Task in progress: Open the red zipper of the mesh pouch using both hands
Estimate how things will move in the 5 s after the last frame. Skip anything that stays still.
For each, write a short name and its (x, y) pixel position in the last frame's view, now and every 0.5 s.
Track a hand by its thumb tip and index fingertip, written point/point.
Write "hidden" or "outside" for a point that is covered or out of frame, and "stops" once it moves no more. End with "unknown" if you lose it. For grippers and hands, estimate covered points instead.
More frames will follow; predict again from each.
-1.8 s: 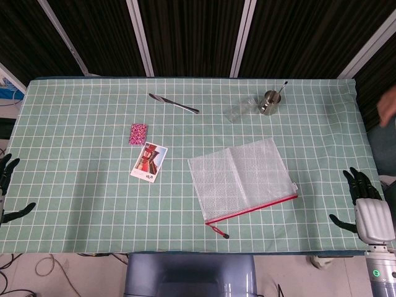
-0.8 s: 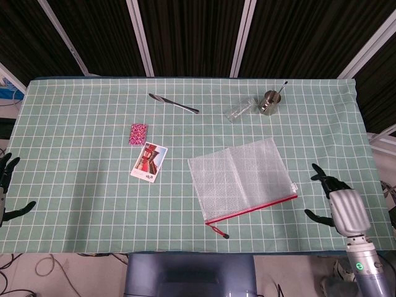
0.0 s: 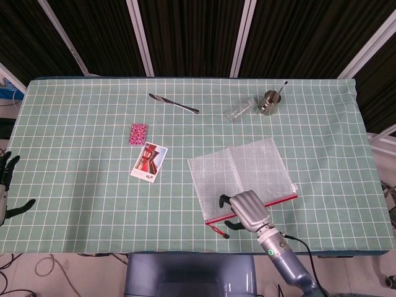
mesh pouch with red zipper: (241, 179) (241, 179) (241, 179) (241, 179) (241, 179) (241, 179) (241, 179) (241, 172) (238, 170) (234, 171) (233, 171)
left robot hand: (35, 200)/(20, 156) (36, 200)/(22, 156) (37, 200)/(22, 156) (37, 200)/(23, 156) (37, 200)/(23, 156) (37, 200)/(23, 156) (37, 200)/(23, 156) (61, 188)/(54, 143) (105, 174)/(110, 137) (153, 174)/(164, 150) (183, 182)/(192, 165)
right robot hand: (225, 222)/(221, 206) (217, 230)/(215, 218) (217, 233)/(215, 222) (217, 235)/(216, 224) (219, 233)/(219, 225) (222, 231)/(221, 226) (221, 226)/(220, 222) (213, 199)/(212, 194) (204, 186)/(203, 181) (199, 184)/(198, 179) (200, 183)/(198, 178)

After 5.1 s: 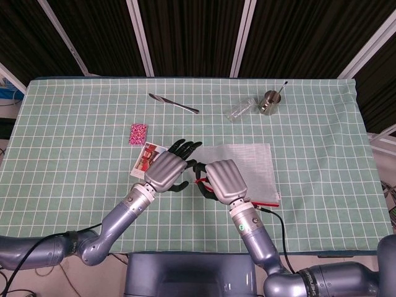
mesh pouch with red zipper: (233, 171) (233, 171) (233, 171) (233, 172) (224, 168) (219, 164) (215, 159) (206, 152) (197, 146) (191, 144) (190, 150)
left robot hand: (187, 183)/(196, 166) (194, 183)/(200, 171) (199, 183)/(201, 176) (197, 182)/(200, 177) (200, 175)/(202, 171) (202, 169)/(204, 164) (196, 155)/(197, 150) (168, 139)/(170, 135) (144, 132)/(145, 127) (134, 130)/(135, 126) (129, 136)/(129, 127)
right robot hand: (200, 183)/(198, 178) (203, 183)/(201, 178) (204, 183)/(202, 178) (207, 183)/(205, 178) (217, 183)/(215, 179) (223, 184)/(222, 180) (232, 182)/(230, 178) (249, 174)/(248, 170) (262, 166)/(261, 162) (267, 162)/(267, 158) (270, 163)/(271, 154)

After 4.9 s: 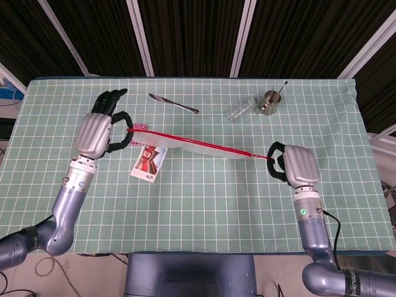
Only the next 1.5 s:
mesh pouch with red zipper: (189, 145) (195, 173) (197, 186) (197, 186)
left robot hand: (131, 132)/(131, 127) (122, 150)/(122, 125) (87, 174)/(83, 135) (40, 199)/(30, 153)
right robot hand: (270, 161)/(269, 157) (271, 172)/(278, 139) (290, 188)/(299, 141) (317, 204)/(325, 157)

